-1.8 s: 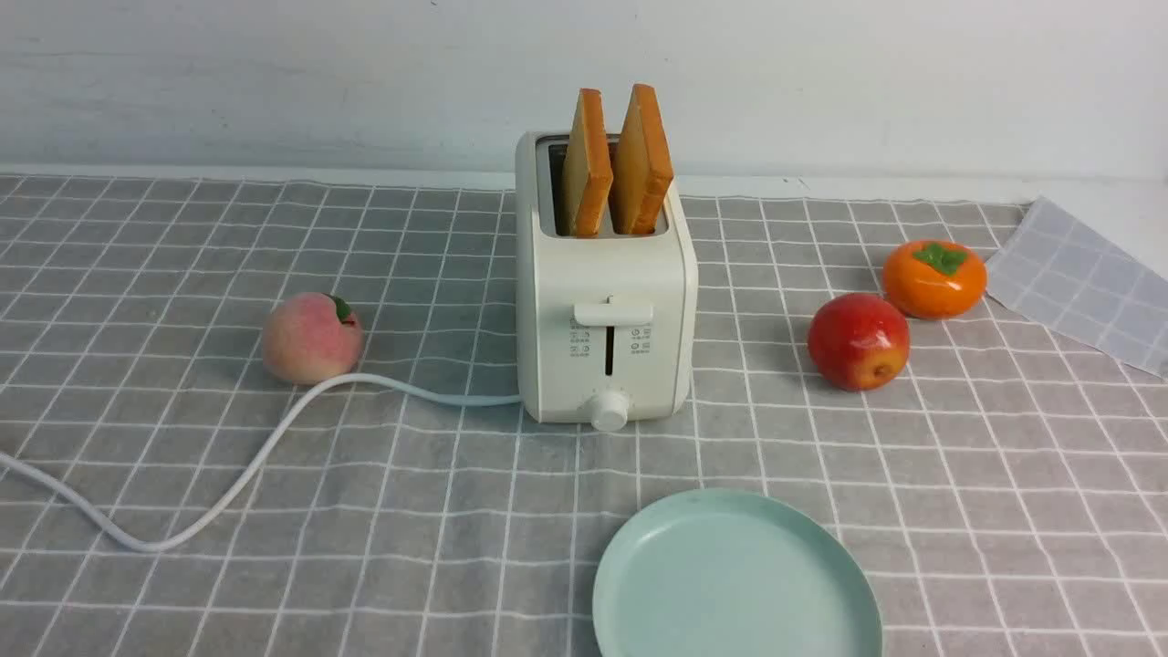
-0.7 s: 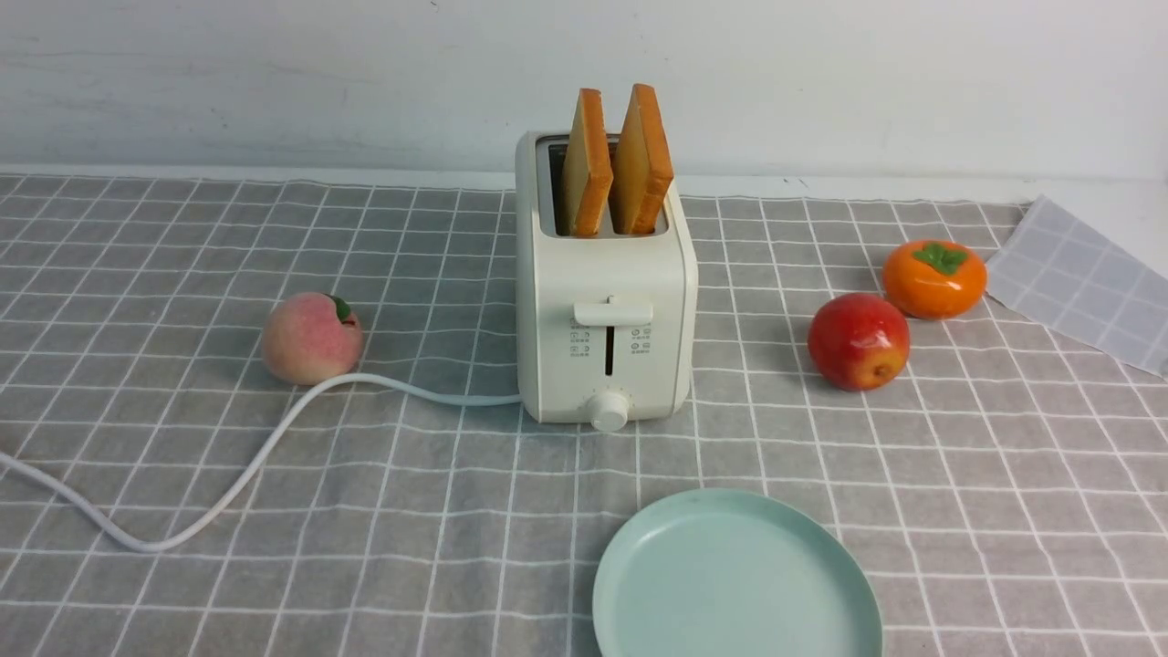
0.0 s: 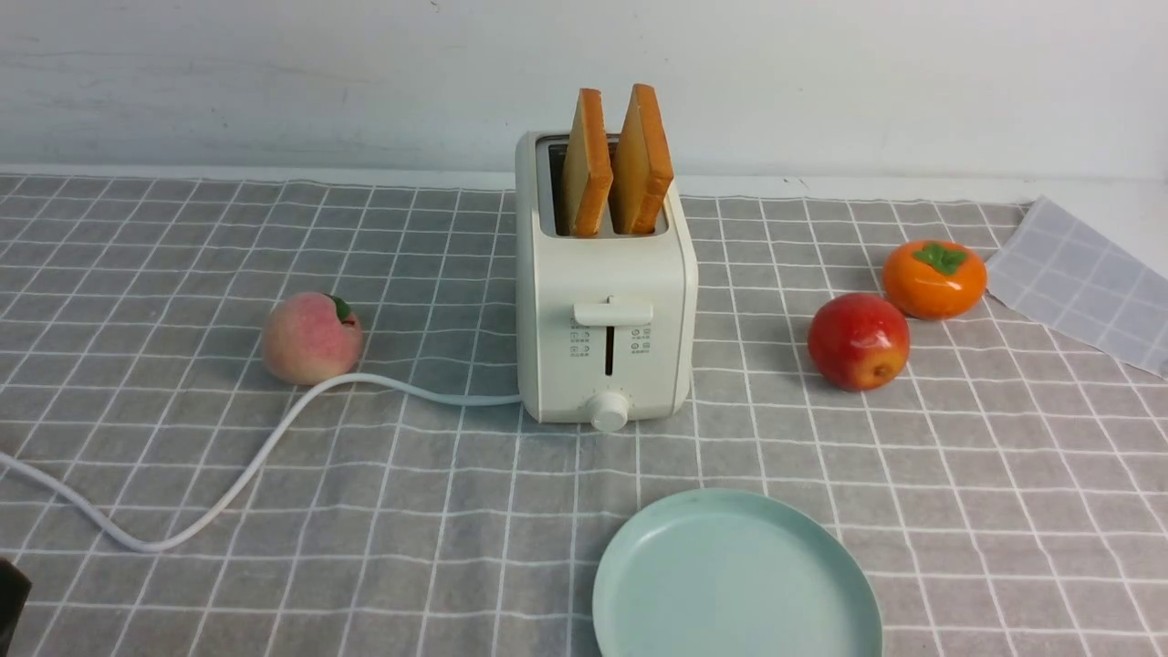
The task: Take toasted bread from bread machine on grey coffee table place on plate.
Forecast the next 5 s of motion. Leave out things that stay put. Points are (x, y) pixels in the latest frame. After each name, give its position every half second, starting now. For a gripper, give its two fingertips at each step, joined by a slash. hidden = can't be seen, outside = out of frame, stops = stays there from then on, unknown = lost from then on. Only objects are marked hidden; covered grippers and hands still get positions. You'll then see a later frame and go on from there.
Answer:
toasted bread slice: (641, 168) (641, 168) (641, 168) (641, 168) (641, 168) (656, 157) (735, 104) (814, 50) (809, 195) (687, 559) (686, 583)
robot's left gripper: outside/(11, 586) outside outside (136, 437)/(179, 412) (178, 467)/(218, 437) (208, 527)/(250, 503) (233, 522)/(273, 496) (233, 521)/(273, 496) (234, 519)/(274, 494) (234, 529)/(274, 503) (234, 536)/(275, 510)
robot's right gripper: outside outside outside (1028, 303)/(1062, 321) (760, 155)/(784, 164) (649, 149)/(711, 159) (644, 174)/(686, 183) (696, 60)/(707, 66) (1042, 85)/(1056, 90) (724, 529)/(735, 531) (714, 534)/(738, 537)

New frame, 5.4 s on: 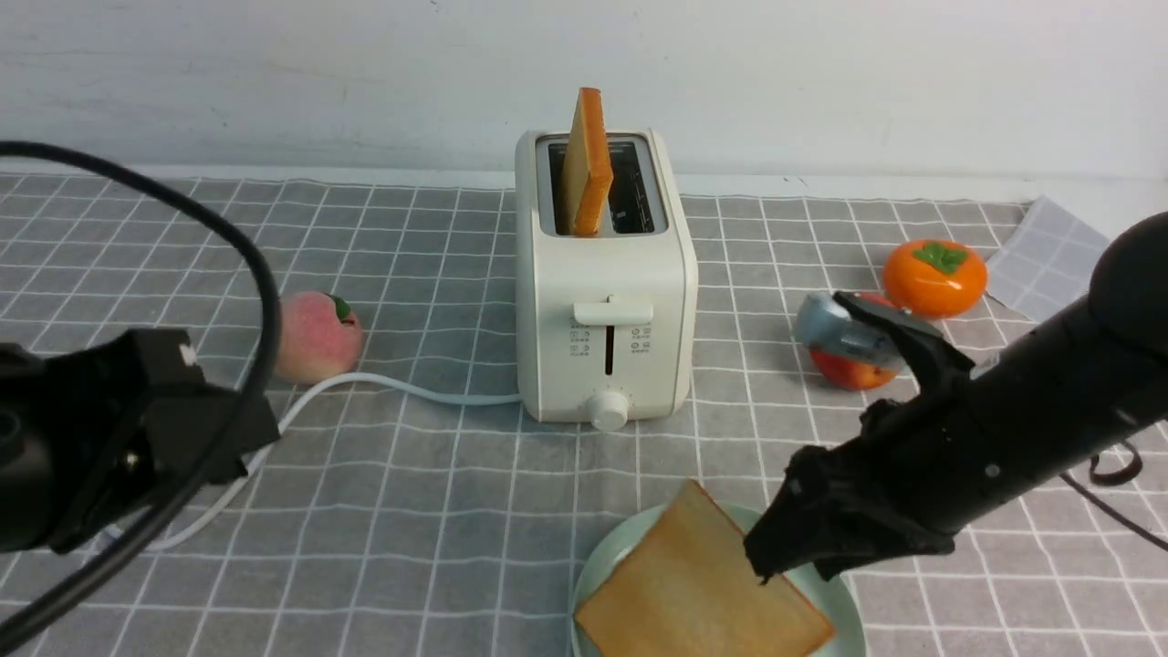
toasted bread slice: (703, 595) (723, 613) stops
toasted bread slice: (588, 170) (588, 170) (588, 170) (524, 114) (444, 45) (480, 134) (691, 459) (728, 556) (706, 576) stops
robot's left gripper: (233, 446)/(270, 418) (307, 218)/(368, 187) (535, 105)/(609, 89) (561, 185)/(623, 185) (549, 66)/(568, 65) outside (664, 507)/(680, 501) (704, 570)/(719, 563) (616, 522)/(703, 501) (460, 537)/(519, 540) (379, 636)/(379, 636)
robot's right gripper: (753, 558)/(808, 556) (869, 429)/(930, 412) (939, 435)/(1001, 412) (954, 456)/(1017, 428) (957, 462)/(1021, 433) (963, 471)/(1027, 440) (963, 470)/(1026, 440) (971, 493)/(1034, 460) (993, 465)/(1007, 458) (1008, 440)/(1008, 440) (1105, 654)/(1106, 654)

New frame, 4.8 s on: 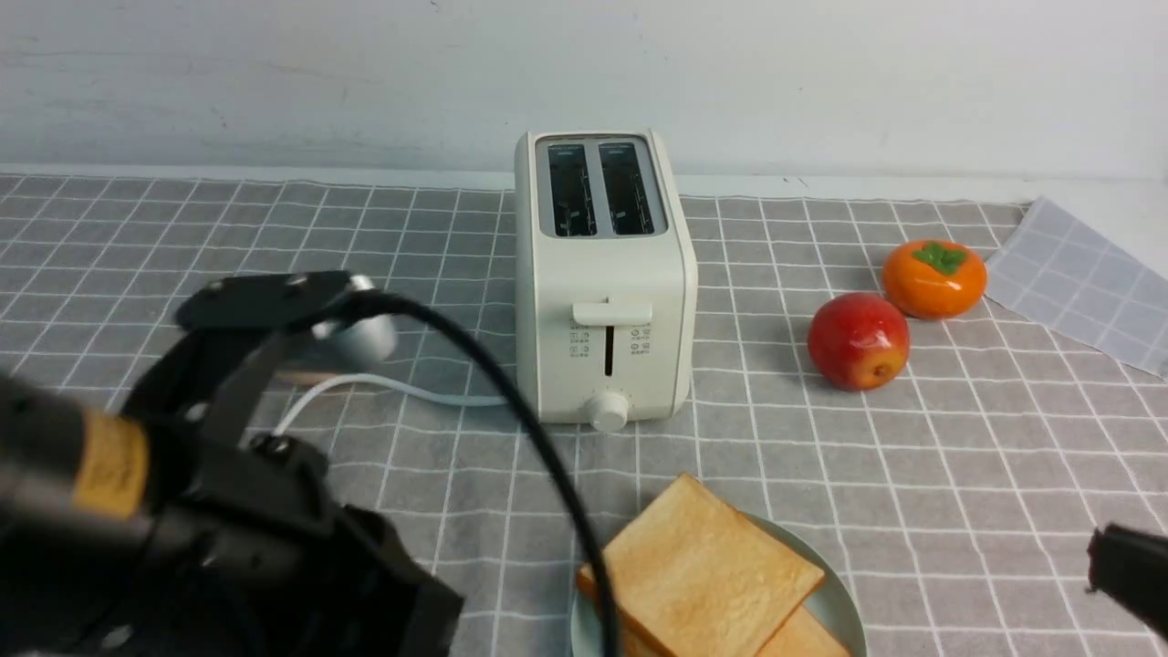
robot's left gripper: (443, 618)/(445, 619) (359, 623)/(359, 623) (360, 611)/(360, 611) (360, 609)/(360, 609) (303, 566)/(303, 566) outside outside outside outside outside outside
robot's right gripper: (1095, 552)/(1095, 552) outside outside outside outside/(1112, 655) outside/(1112, 655) outside/(1113, 655) outside/(1115, 655) outside outside outside

